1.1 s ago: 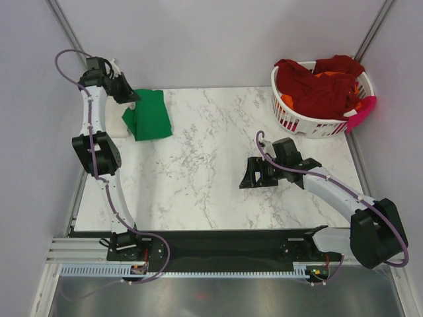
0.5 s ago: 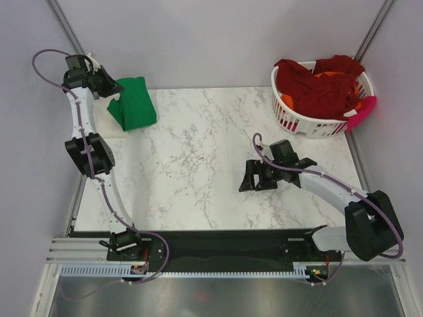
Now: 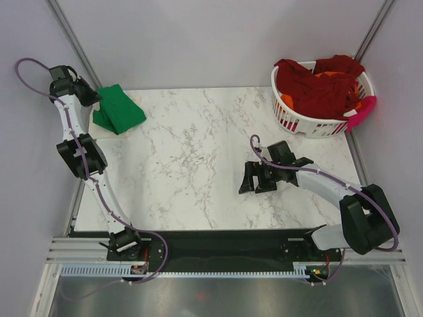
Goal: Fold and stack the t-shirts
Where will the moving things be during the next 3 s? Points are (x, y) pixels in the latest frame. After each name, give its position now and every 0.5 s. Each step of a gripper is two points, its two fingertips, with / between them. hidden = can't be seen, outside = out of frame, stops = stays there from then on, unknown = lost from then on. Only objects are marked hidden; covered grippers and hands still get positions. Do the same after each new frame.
robot's left gripper: (100, 99)/(100, 99) (92, 121)/(103, 112) (92, 132)/(103, 123) (97, 133)/(106, 119) (85, 144)/(91, 127) (161, 131)/(181, 133) (158, 122)/(182, 128)
robot's right gripper: (239, 192)/(254, 192) (240, 193)/(255, 193) (239, 192)/(254, 191) (238, 191)/(252, 189) (237, 192)/(252, 189) (239, 191)/(253, 187) (264, 165)/(282, 161)

